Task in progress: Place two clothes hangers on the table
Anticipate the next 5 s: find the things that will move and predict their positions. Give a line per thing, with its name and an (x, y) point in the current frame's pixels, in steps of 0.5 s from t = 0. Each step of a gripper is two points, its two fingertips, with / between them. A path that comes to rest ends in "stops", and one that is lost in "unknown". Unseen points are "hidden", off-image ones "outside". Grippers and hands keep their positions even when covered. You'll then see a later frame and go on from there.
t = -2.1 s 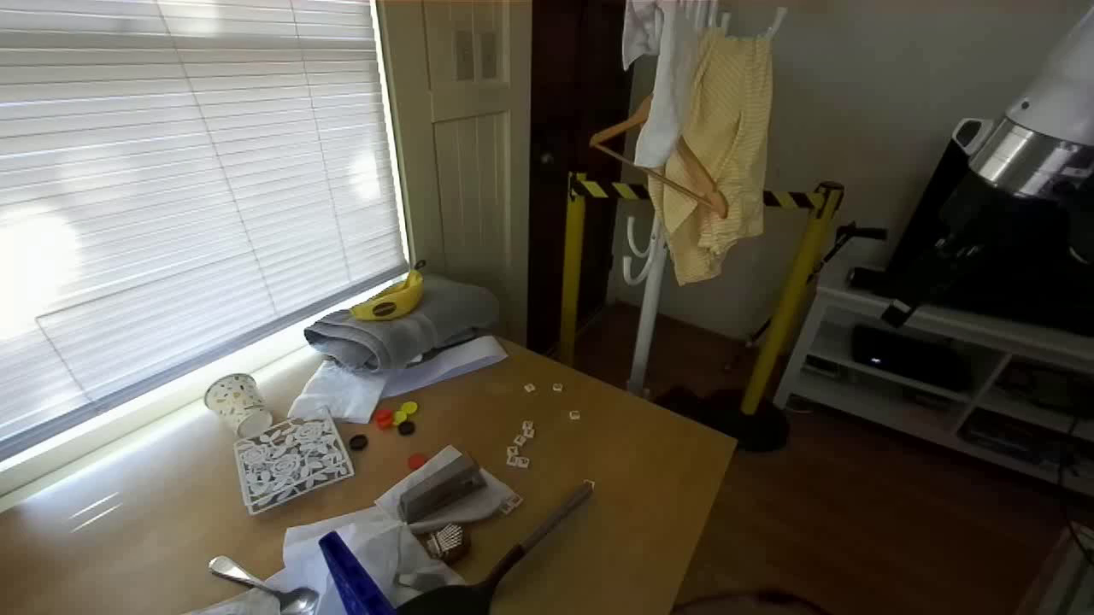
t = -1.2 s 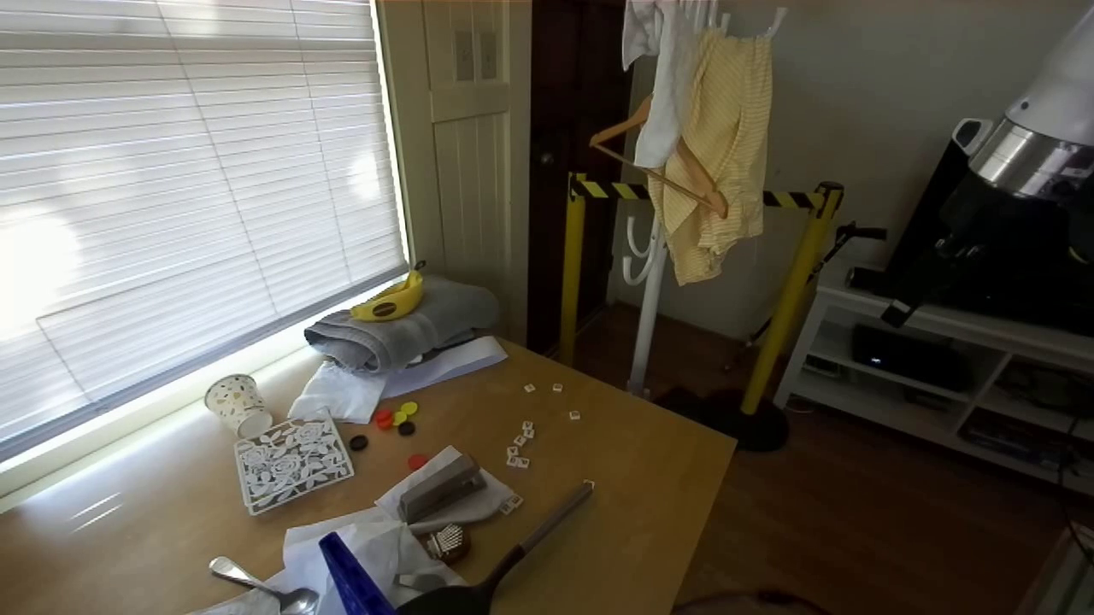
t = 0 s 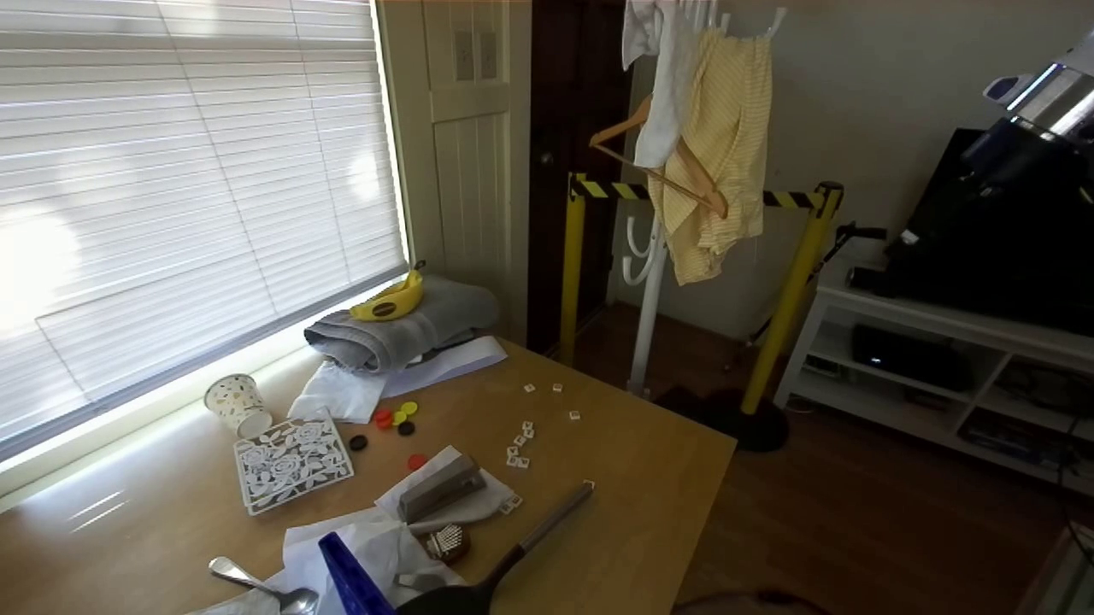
gripper: (913, 251)/(889, 257) (908, 202)/(897, 201) (906, 193)/(898, 194) (899, 173)/(892, 177) (872, 154)/(868, 163) (835, 149)/(825, 158) (828, 148)/(817, 155) (789, 162)/(777, 169) (762, 159)/(751, 161) (752, 163)/(742, 164) (735, 178)/(727, 178)

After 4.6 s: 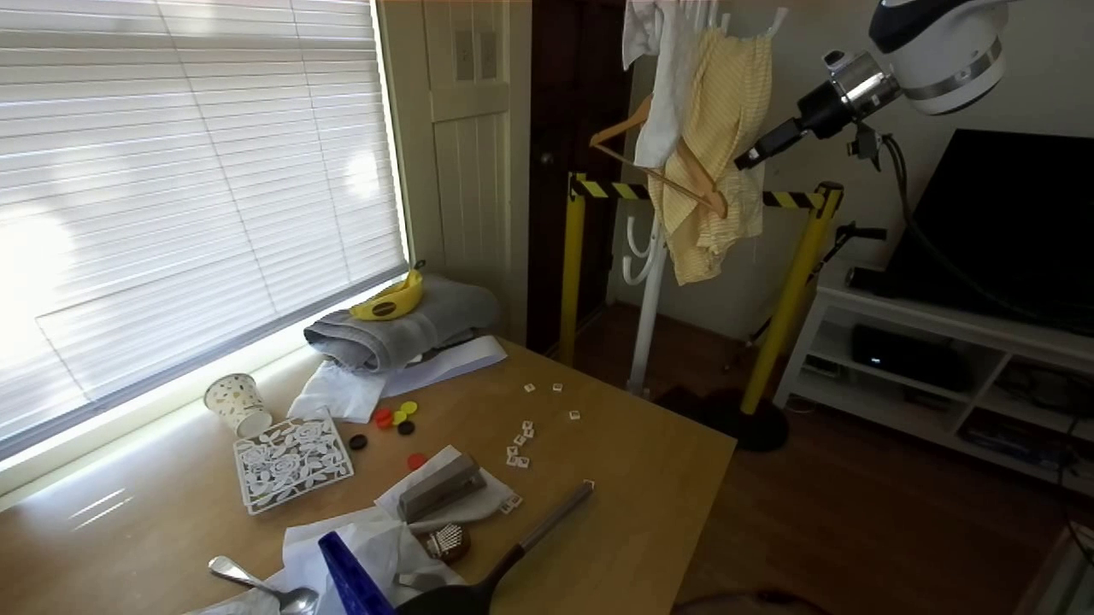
white wire hanger: (733, 150) (732, 154) (736, 158) (740, 162) (798, 173) (824, 137) (817, 119) (781, 136) (734, 169) (705, 196) (668, 236)
gripper: (747, 167)/(738, 168) (734, 178)/(727, 178) (739, 170)/(731, 172) (736, 160)/(733, 161) (740, 153)/(739, 153) (752, 105)/(751, 105) (749, 76)/(748, 76) (715, 82)/(714, 83) (672, 145)/(673, 145) (664, 161)/(665, 161) (622, 219)/(623, 219)

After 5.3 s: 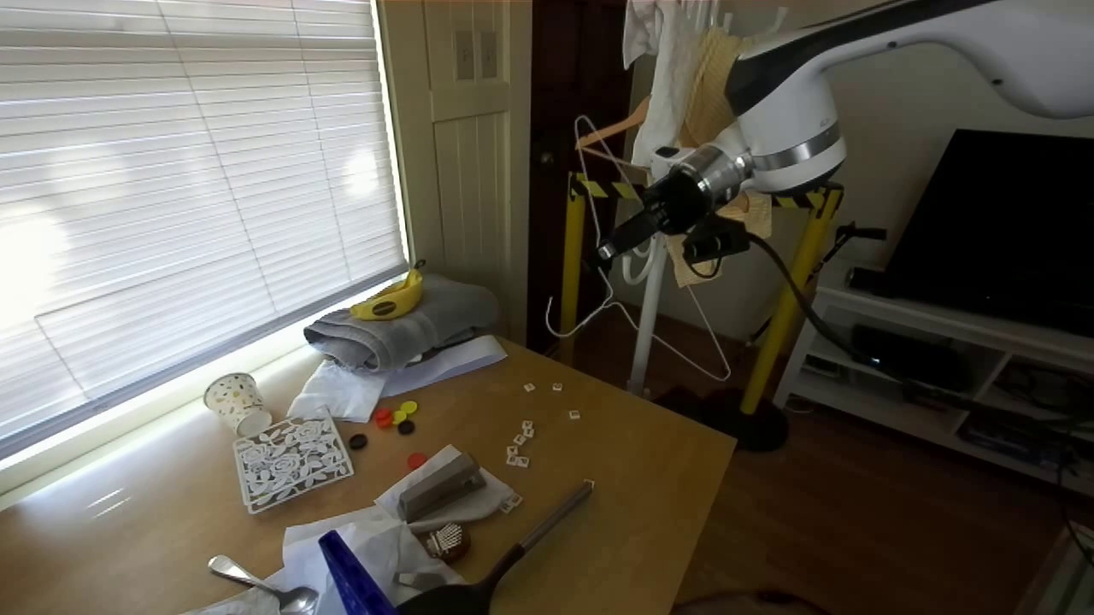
white wire hanger: (632, 272) (617, 333) (622, 376) (626, 387) (626, 381) (617, 409) (601, 437) (586, 456) stops
gripper: (587, 269)/(588, 269) (562, 340)/(562, 340) (573, 371)/(573, 370) (577, 394)/(576, 393) (577, 392)/(577, 392) (568, 418)/(567, 418) (553, 446)/(551, 446) (560, 434)/(546, 435) (565, 398)/(538, 409) (582, 347)/(550, 357) (631, 319)/(601, 335)

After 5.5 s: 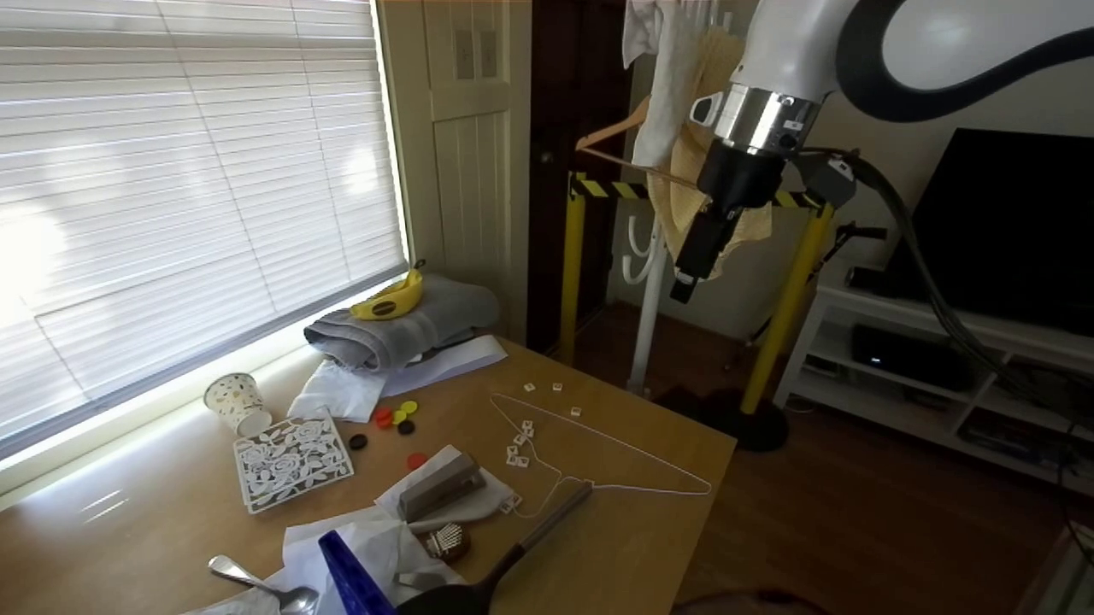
gripper: (698, 276)/(678, 297) (713, 237)/(689, 261) (809, 131)/(774, 148) (834, 146)/(815, 159) (834, 149)/(816, 162) (827, 135)/(805, 147) (812, 136)/(787, 150) (782, 158)/(758, 168) (755, 166)/(732, 173) (736, 174)/(719, 180) (725, 181)/(721, 182)

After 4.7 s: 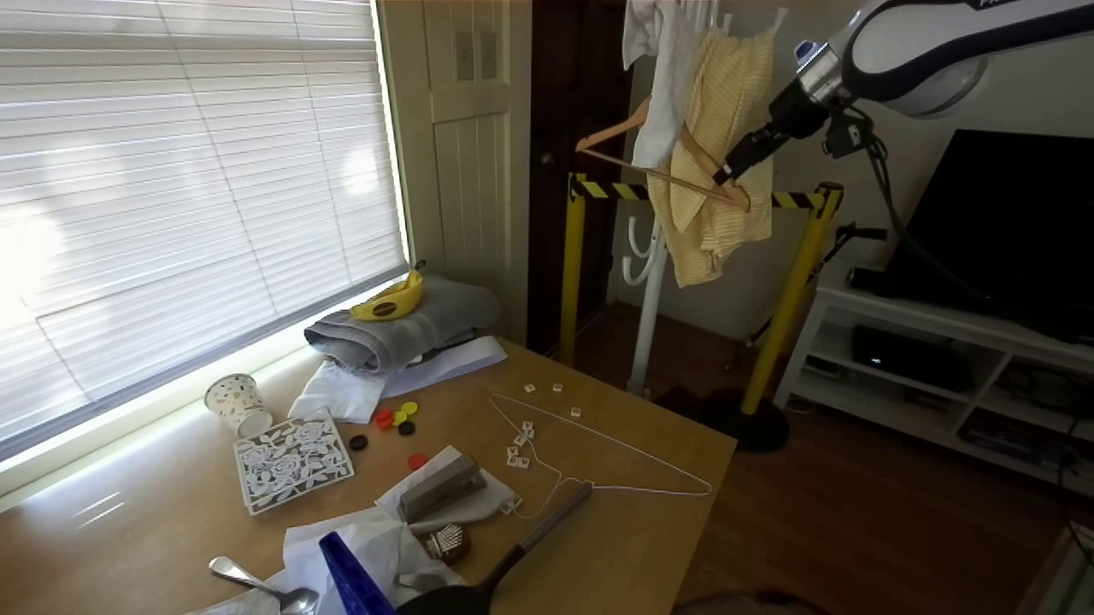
wooden hanger: (663, 147) (661, 144) (675, 130) (679, 125) (683, 120) (690, 114) (704, 118) (697, 150) (671, 207) (646, 267) (645, 292)
white cloth: (660, 67) (660, 67) (665, 67) (669, 65) (672, 63) (679, 60) (669, 129) hidden hidden hidden hidden
gripper: (731, 177)/(718, 181) (727, 180)/(723, 181) (742, 161)/(737, 163) (754, 141)/(750, 143) (752, 147)/(747, 149) (757, 144)/(751, 146) (773, 153)/(767, 156) (775, 173)/(770, 175) (761, 224)/(758, 227) (750, 272)/(750, 276) (746, 284)/(745, 289)

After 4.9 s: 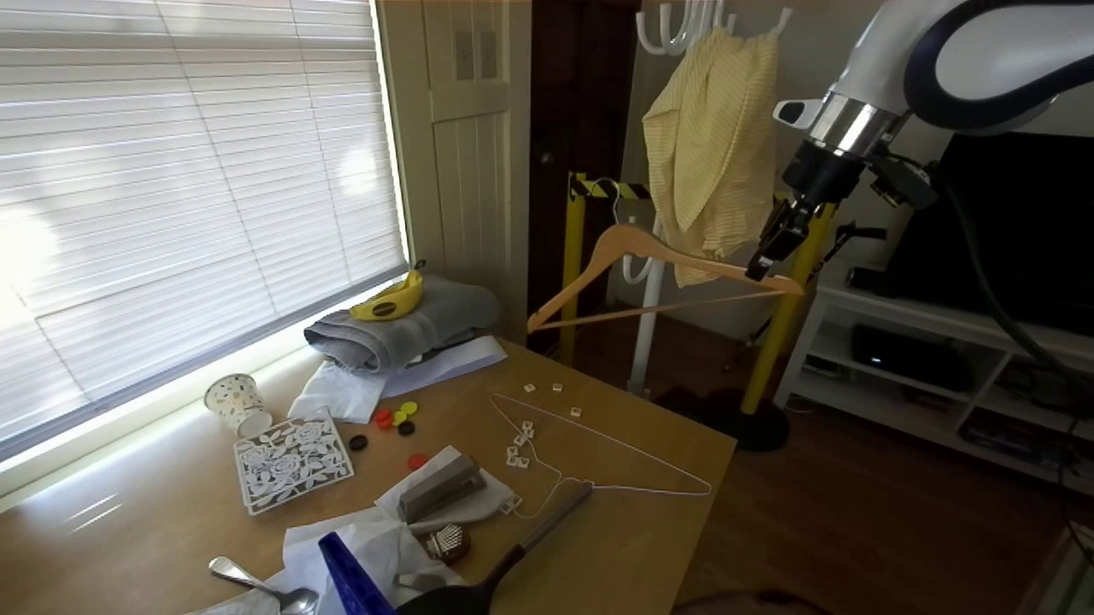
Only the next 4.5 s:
wooden hanger: (651, 273) (627, 342) (624, 350) (615, 353) (602, 357) (590, 363) (578, 374) (585, 403) (602, 430) (602, 430)
gripper: (752, 273)/(752, 277) (711, 331)/(711, 338) (698, 335)/(698, 343) (683, 336)/(684, 345) (667, 327)/(669, 336) (642, 335)/(644, 344) (643, 340)/(646, 349) (624, 343)/(630, 361) (580, 358)/(597, 405) (543, 353)/(566, 409)

